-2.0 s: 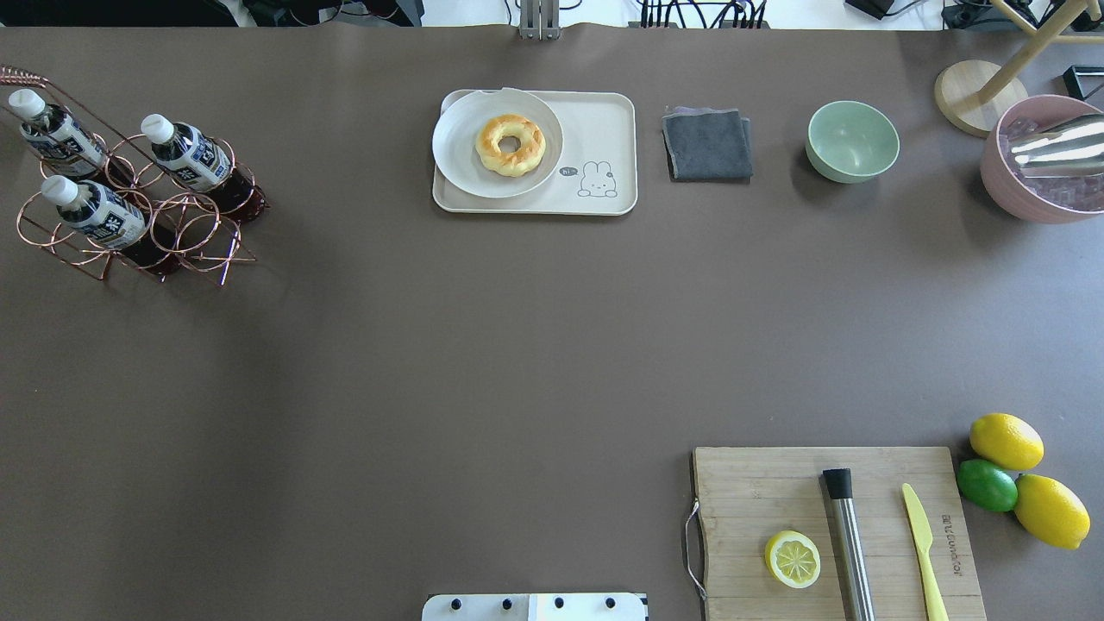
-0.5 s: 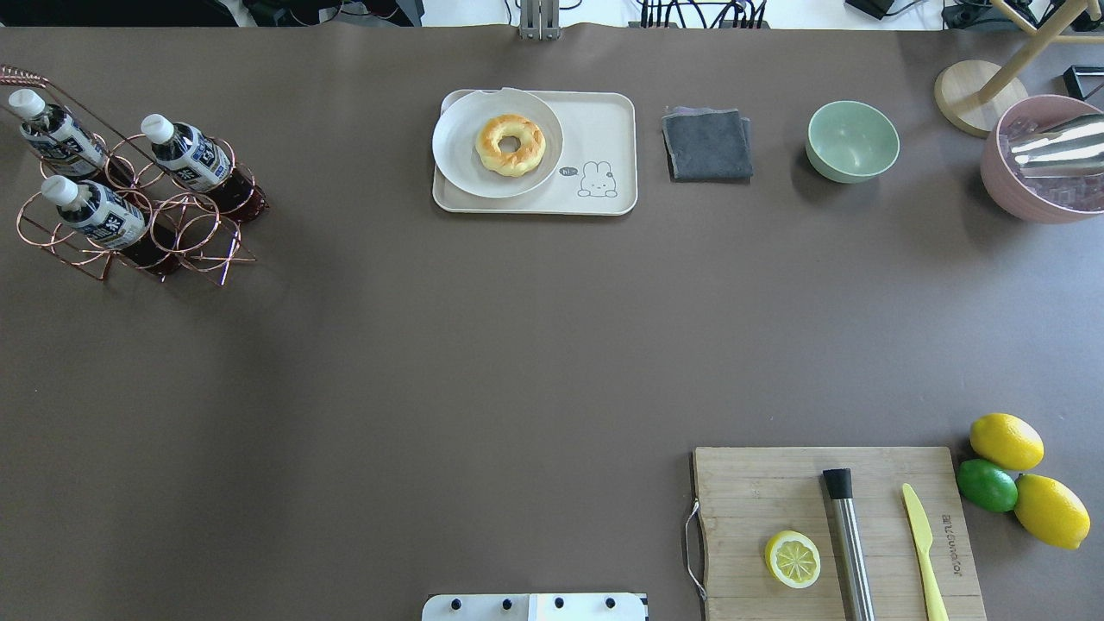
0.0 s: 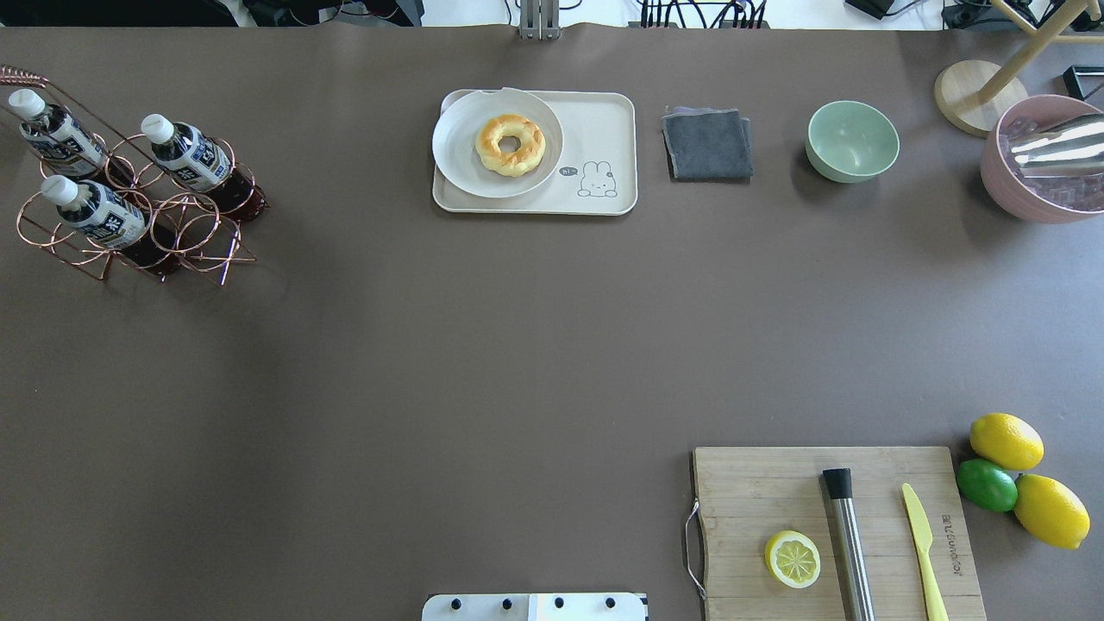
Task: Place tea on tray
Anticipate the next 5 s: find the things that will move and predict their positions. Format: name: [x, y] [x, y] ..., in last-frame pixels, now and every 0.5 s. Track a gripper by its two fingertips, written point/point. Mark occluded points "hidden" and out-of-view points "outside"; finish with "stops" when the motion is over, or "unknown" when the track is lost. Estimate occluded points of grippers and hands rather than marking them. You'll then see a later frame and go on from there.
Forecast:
tea bottle with white cap: [116, 226] [116, 226] [116, 226] [116, 226] [116, 226] [116, 226] [115, 214] [88, 193] [114, 195] [210, 223] [305, 250]
robot's left gripper: outside outside [1, 175]/[72, 188] [25, 180]/[88, 192] [45, 185]/[86, 192] [60, 184]/[85, 187] [52, 163]/[77, 166] outside/[2, 118] outside [44, 143]/[76, 138] [242, 197]/[274, 192]

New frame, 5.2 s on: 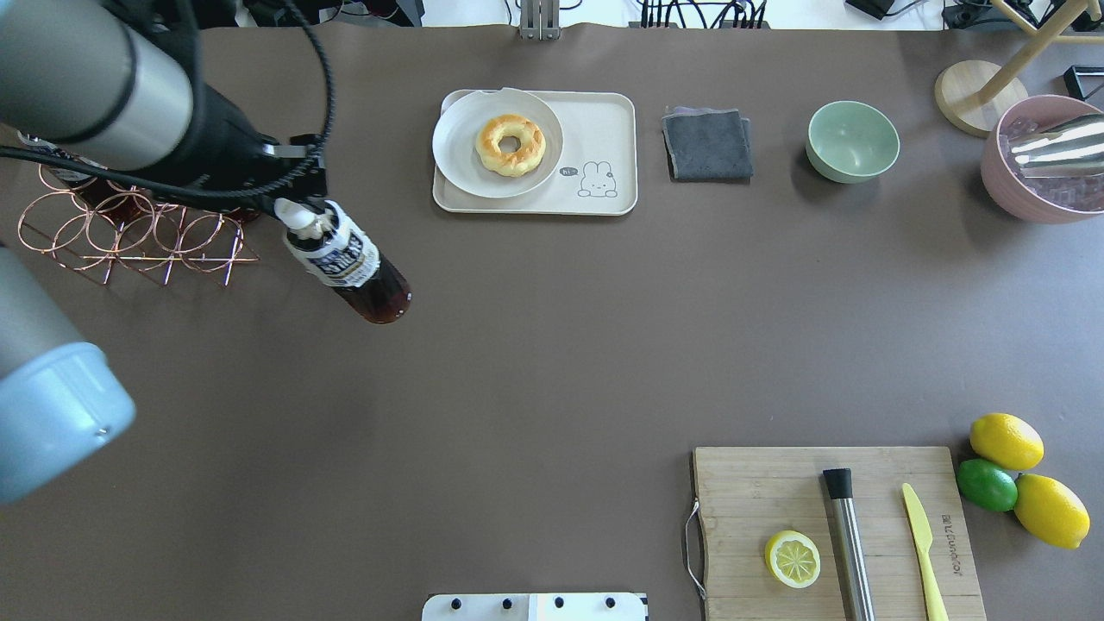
tea bottle with white cap: [347, 262] [467, 303] [521, 338] [529, 346] [538, 343] stops
robot's left gripper: [336, 224]/[368, 219] [466, 275]/[496, 270] [501, 309]/[530, 304] [502, 312]/[537, 306] [480, 317]/[561, 303] [410, 297]/[491, 288] [272, 259]/[350, 259] [148, 258]/[219, 263] [107, 271]/[176, 277] [94, 279]/[163, 285] [90, 280]/[160, 286]
robot's right gripper: outside outside outside outside outside [970, 267]/[1030, 256] [704, 313]/[775, 315] [528, 352]/[611, 354] [496, 345]/[577, 346] [503, 329]/[575, 326] [520, 320]/[551, 319]

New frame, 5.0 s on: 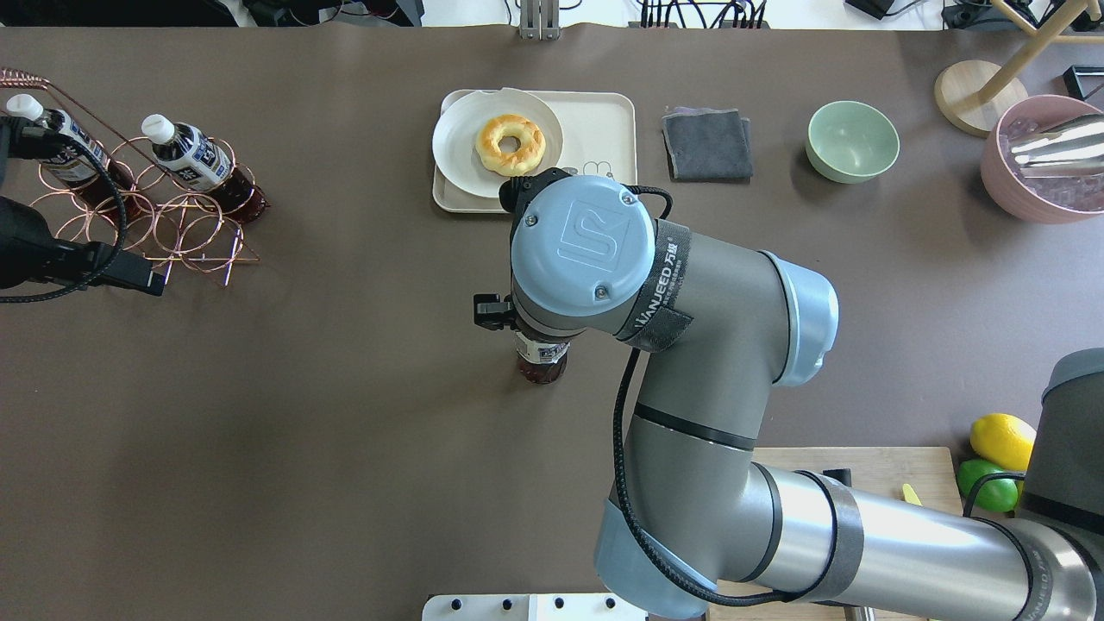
tea bottle with white cap: [542, 340] [547, 300] [552, 260] [569, 203] [595, 136] [604, 118] stops
robot's left gripper: [90, 280]/[160, 286] [90, 281]/[159, 287] [19, 296]/[91, 300] outside outside outside outside outside outside outside outside
robot's right gripper: [521, 322]/[552, 321] [518, 292]/[547, 291] [547, 184]/[576, 183] [575, 88]/[602, 88] [591, 79]/[616, 79] [594, 80]/[619, 80] [589, 80]/[624, 79] [626, 42]/[696, 42] [823, 43]/[893, 34] [1034, 123]/[1099, 103] outside

